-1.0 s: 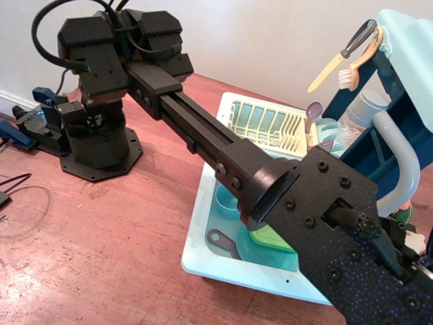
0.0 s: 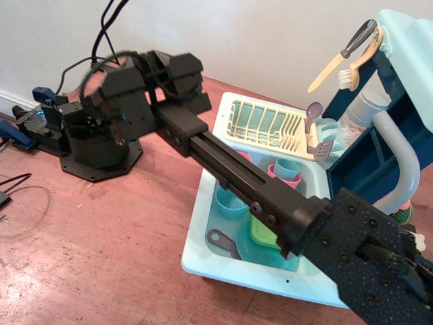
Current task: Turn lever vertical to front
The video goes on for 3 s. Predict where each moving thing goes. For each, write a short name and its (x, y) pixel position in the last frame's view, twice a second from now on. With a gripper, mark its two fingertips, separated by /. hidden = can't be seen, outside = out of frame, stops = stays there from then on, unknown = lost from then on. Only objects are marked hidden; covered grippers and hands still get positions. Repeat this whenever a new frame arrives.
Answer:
black robot gripper: (330, 246)/(373, 238) (314, 236)/(356, 229) (292, 224)/(335, 217) (291, 233)/(334, 227) (262, 229)/(307, 225) (245, 222)/(293, 218) (235, 218)/(284, 214)

